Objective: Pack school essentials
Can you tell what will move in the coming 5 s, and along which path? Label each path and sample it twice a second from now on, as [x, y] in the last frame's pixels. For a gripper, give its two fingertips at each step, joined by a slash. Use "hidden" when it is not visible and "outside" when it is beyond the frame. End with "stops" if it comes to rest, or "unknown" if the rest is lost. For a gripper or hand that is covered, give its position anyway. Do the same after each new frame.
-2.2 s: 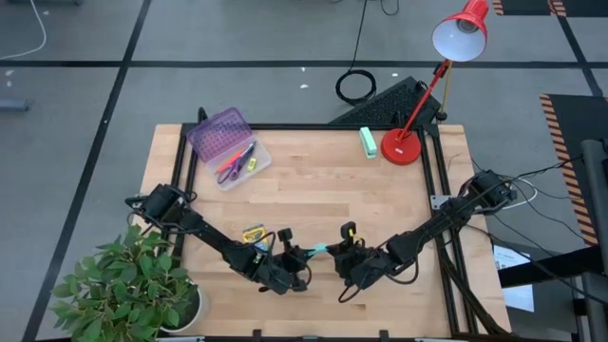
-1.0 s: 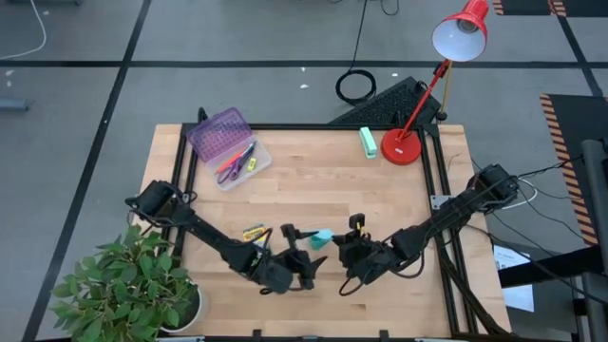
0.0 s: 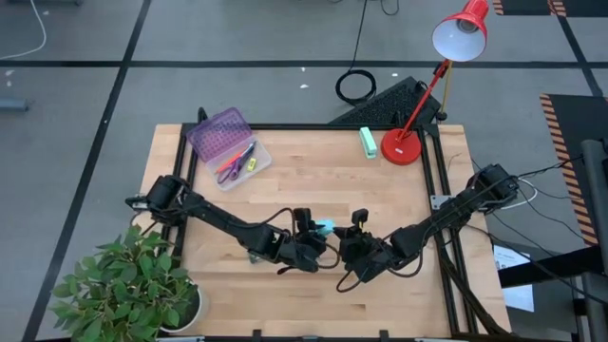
light blue sticky note pad: [321, 227] [310, 214] [298, 202] [287, 189] [274, 166] [262, 150] [255, 151] [254, 147] [254, 150] [258, 156] [257, 158]
robot's left gripper: [326, 225]/[327, 237] [325, 230]/[325, 232] [320, 230]/[320, 231] [287, 193]/[287, 194] [264, 160]/[265, 161] [263, 154]/[263, 154] [255, 156]/[255, 156] [256, 152]/[256, 152] [255, 152]/[256, 154] [255, 152]/[258, 161] [254, 152]/[258, 165]
robot's right gripper: [333, 230]/[333, 229] [333, 230]/[333, 229] [334, 234]/[336, 223] [343, 225]/[348, 207] [345, 215]/[349, 201] stops

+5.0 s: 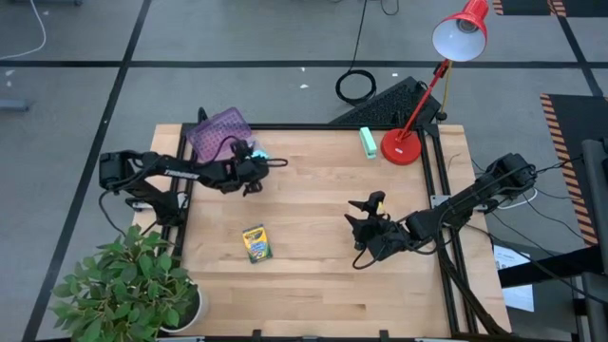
robot's left gripper: [254, 152]/[258, 165] [255, 156]/[260, 166] [255, 157]/[257, 159] [255, 161]/[256, 162] [255, 164]/[255, 165] [254, 166]/[255, 166] [254, 164]/[255, 164] [274, 173]/[274, 173] [280, 204]/[283, 208] [262, 215]/[270, 219] [255, 225]/[263, 230]
robot's right gripper: [345, 214]/[348, 202] [345, 214]/[348, 202] [345, 214]/[348, 202] [345, 214]/[348, 202] [345, 214]/[348, 202] [344, 216]/[348, 203] [344, 216]/[348, 203] [344, 216]/[348, 203] [341, 219]/[344, 206] [337, 220]/[339, 207] [328, 222]/[329, 209]

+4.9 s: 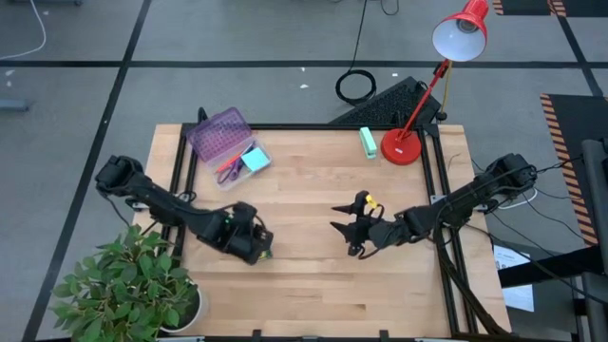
robot's left gripper: [255, 224]/[263, 228] [249, 234]/[264, 238] [246, 234]/[269, 235] [241, 234]/[263, 237] [242, 238]/[262, 250] [237, 250]/[257, 260] [239, 250]/[260, 257] [242, 236]/[260, 248] [263, 222]/[278, 237] [255, 217]/[276, 223] [262, 218]/[283, 224]

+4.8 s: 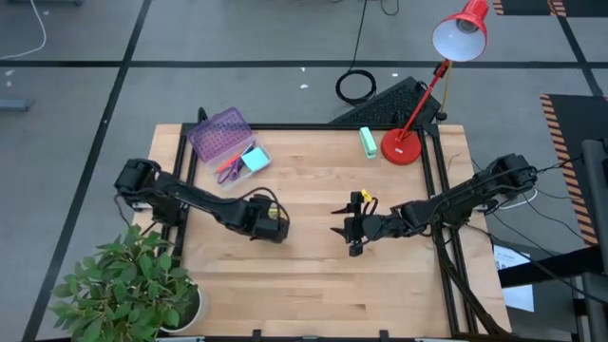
robot's left gripper: [259, 218]/[280, 224] [262, 217]/[283, 223] [258, 218]/[279, 225] [260, 220]/[281, 227] [258, 224]/[280, 230] [259, 226]/[281, 232] [253, 222]/[276, 229] [255, 217]/[279, 220] [258, 217]/[277, 219] [257, 219]/[269, 220] [258, 221]/[266, 223]

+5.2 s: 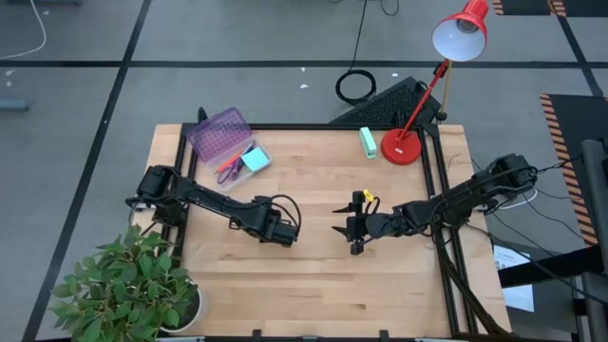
robot's left gripper: [258, 221]/[266, 223] [259, 221]/[267, 223] [246, 202]/[254, 205] [244, 178]/[251, 182] [229, 165]/[234, 170] [223, 165]/[227, 170] [227, 160]/[233, 168] [223, 163]/[231, 173] [205, 160]/[219, 165] [212, 155]/[226, 159] [208, 160]/[222, 163]

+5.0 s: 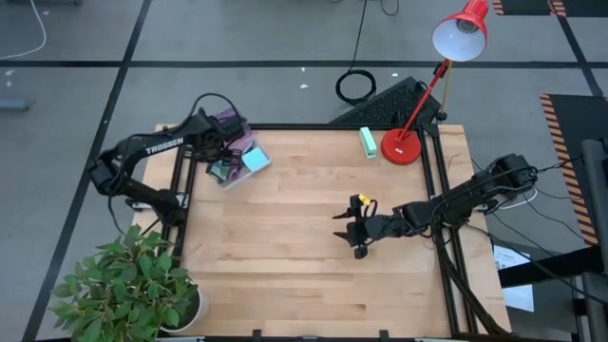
robot's left gripper: [208, 160]/[222, 163] [209, 165]/[223, 168] [219, 164]/[226, 166] [231, 159]/[232, 159] [230, 160]/[230, 160] [235, 156]/[235, 156] [233, 159]/[233, 159] [229, 162]/[229, 162] [230, 161]/[230, 161] [229, 164]/[229, 165] [229, 164]/[231, 170]

